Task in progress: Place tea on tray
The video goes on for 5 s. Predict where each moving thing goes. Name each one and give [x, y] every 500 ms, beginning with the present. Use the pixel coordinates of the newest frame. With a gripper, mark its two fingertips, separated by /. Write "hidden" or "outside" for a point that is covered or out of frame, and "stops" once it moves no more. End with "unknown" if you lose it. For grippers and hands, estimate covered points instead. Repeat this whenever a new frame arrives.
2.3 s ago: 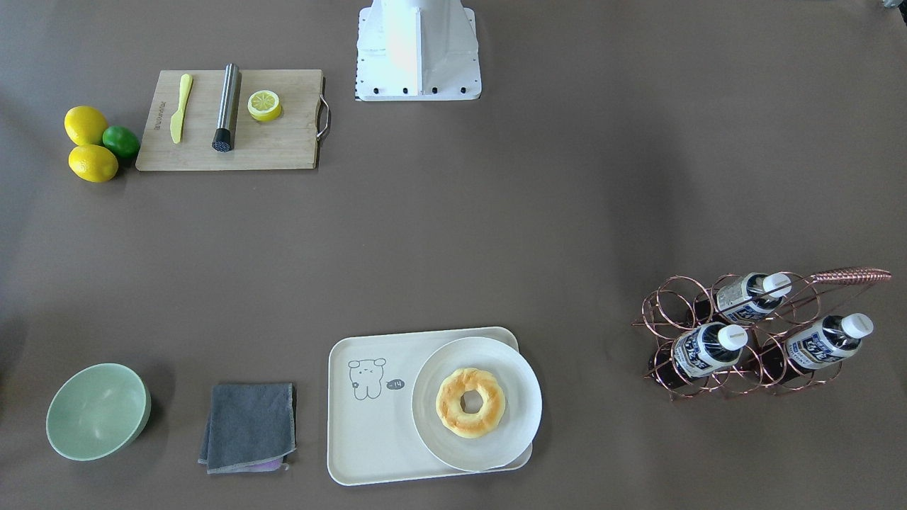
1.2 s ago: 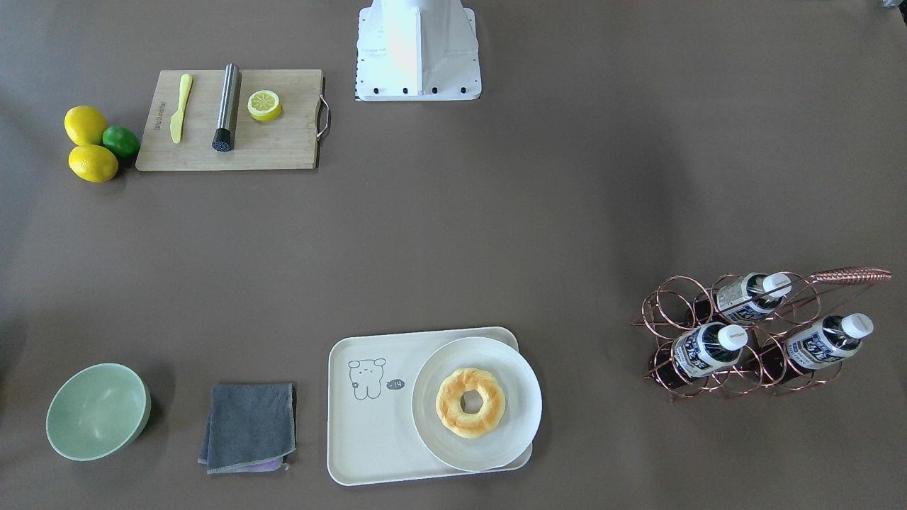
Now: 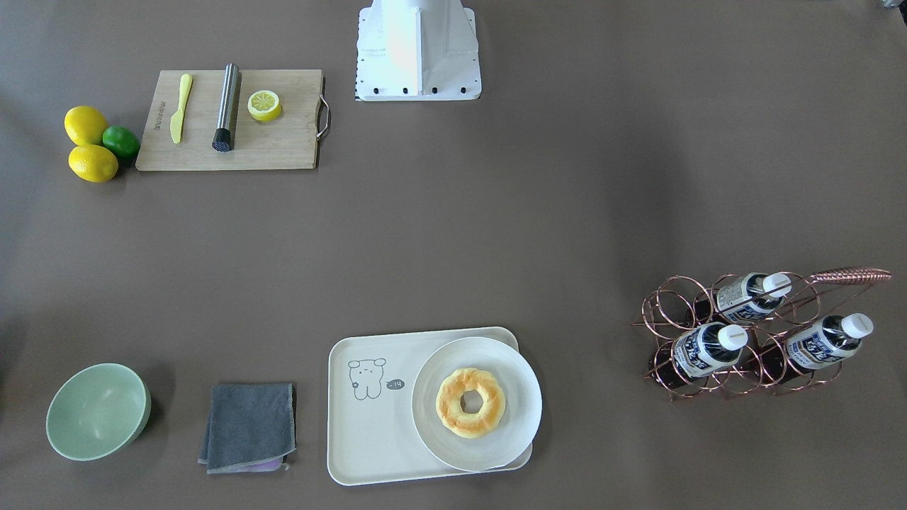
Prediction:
robot's left gripper: outside outside outside outside outside outside outside/[890, 209] outside/[850, 155] outside/[861, 160] [871, 200]/[810, 175] [831, 185]/[769, 166]

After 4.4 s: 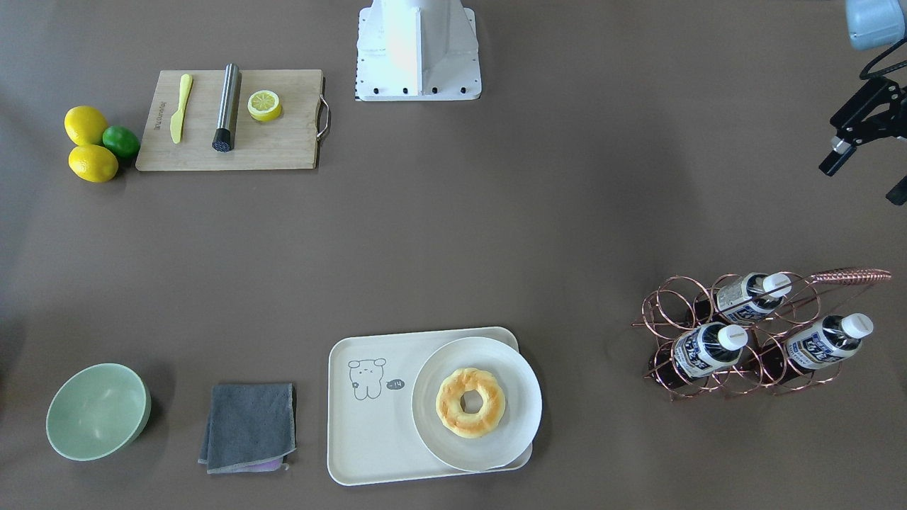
robot's left gripper: [888, 200]/[825, 173] [834, 186]/[774, 167] [809, 196]/[742, 189] [794, 225]/[725, 226] [788, 263]/[722, 261] [803, 272]/[735, 269] [815, 276]/[754, 273] [807, 281]/[764, 279] [804, 286]/[761, 284] [796, 293]/[759, 290] [789, 292]/[761, 289]

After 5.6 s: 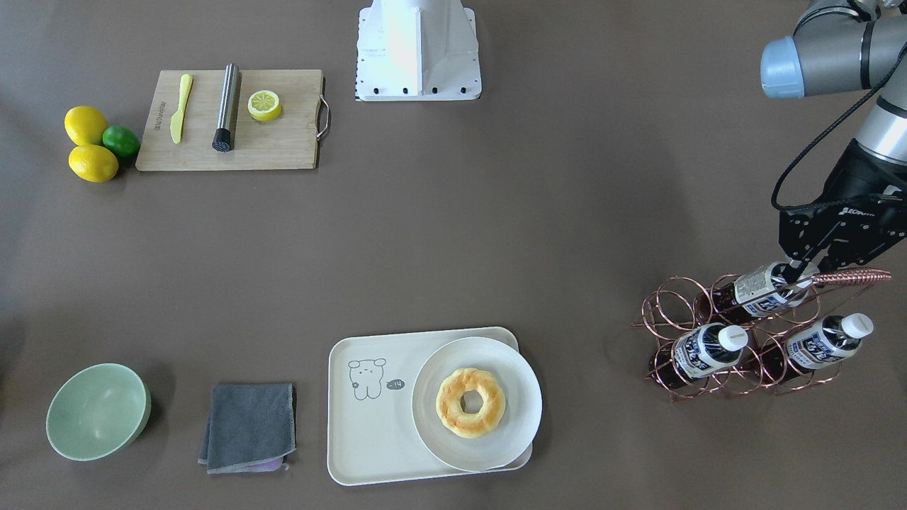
tea bottle with white cap: [760, 292] [782, 267] [773, 240] [706, 205] [624, 185] [512, 200] [453, 197] [439, 194] [425, 191] stops
robot's left gripper: [811, 283]/[786, 280] [839, 253]/[812, 250] [888, 221]/[857, 219] [814, 158]/[785, 155] [672, 156]/[646, 155] [539, 172]/[513, 171] [461, 163]/[437, 162] [435, 158]/[413, 157] [434, 163]/[412, 162] [437, 166]/[412, 165] [450, 157]/[392, 154]

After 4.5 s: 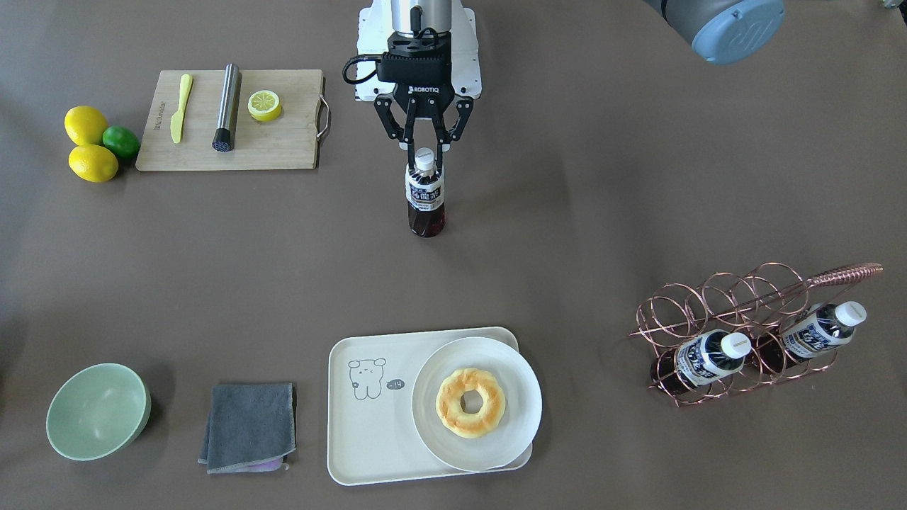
robot's left gripper: [437, 166]/[412, 165] [450, 156]/[392, 153] [485, 172]/[421, 166] [631, 227]/[559, 223] [884, 253]/[804, 256] outside outside outside outside outside outside
robot's right gripper: outside outside outside outside outside [101, 227]/[23, 249] [322, 197]/[256, 212] [403, 149]/[338, 158] [427, 144]/[366, 150] [439, 155]/[381, 162] [441, 154]/[390, 161]

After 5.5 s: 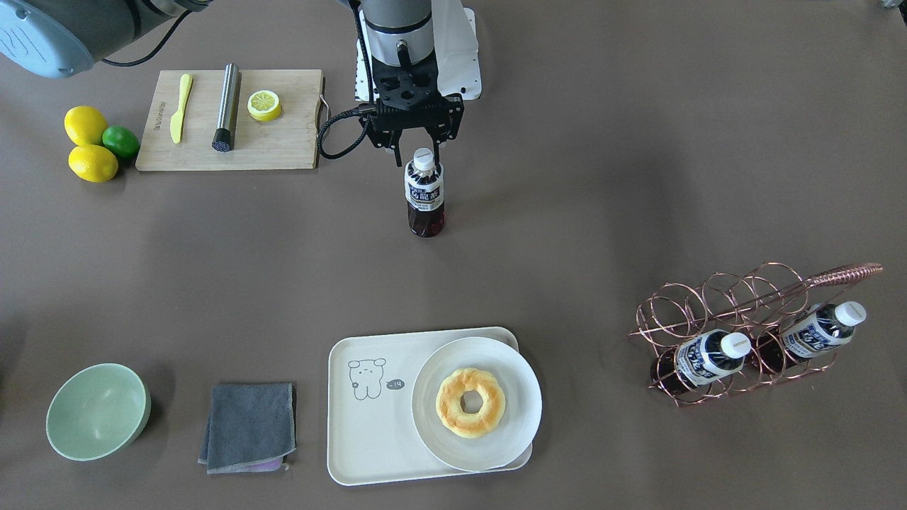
tea bottle with white cap: [425, 194] [425, 194] [424, 197] [419, 204] [415, 211] [389, 281] [362, 352] [360, 370] [361, 380] [363, 389] [363, 390]
robot's right gripper: [432, 162]/[398, 166] [433, 163]/[398, 167] [432, 165]/[401, 169] [429, 168]/[408, 170] [420, 180]/[396, 182] [399, 227]/[373, 228] [370, 325]/[340, 325] [341, 392]/[312, 392] [357, 392]/[329, 392] [368, 384]/[341, 385] [370, 381]/[344, 382]

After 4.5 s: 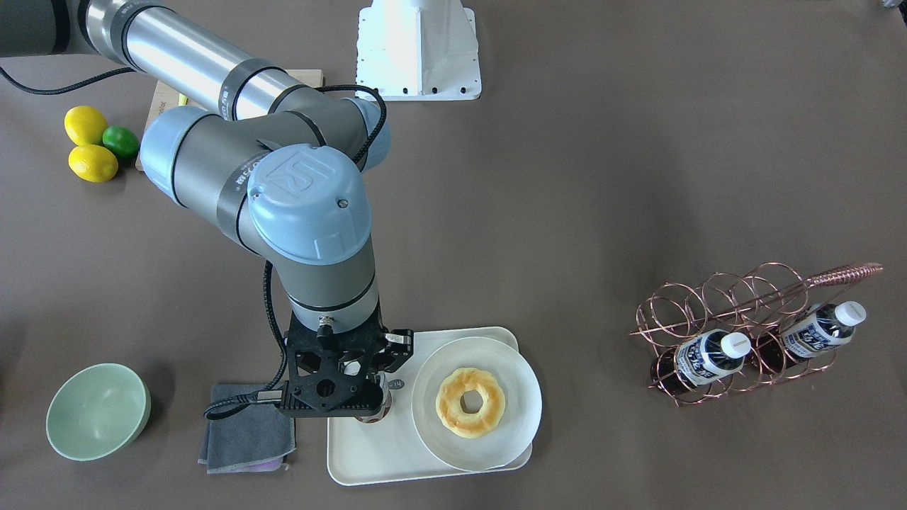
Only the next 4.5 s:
robot's right gripper: [369, 384]/[342, 385] [370, 381]/[344, 382] [383, 380]/[327, 382] [400, 355]/[322, 358] [359, 219]/[269, 215] [150, 167]/[54, 152] outside outside outside outside

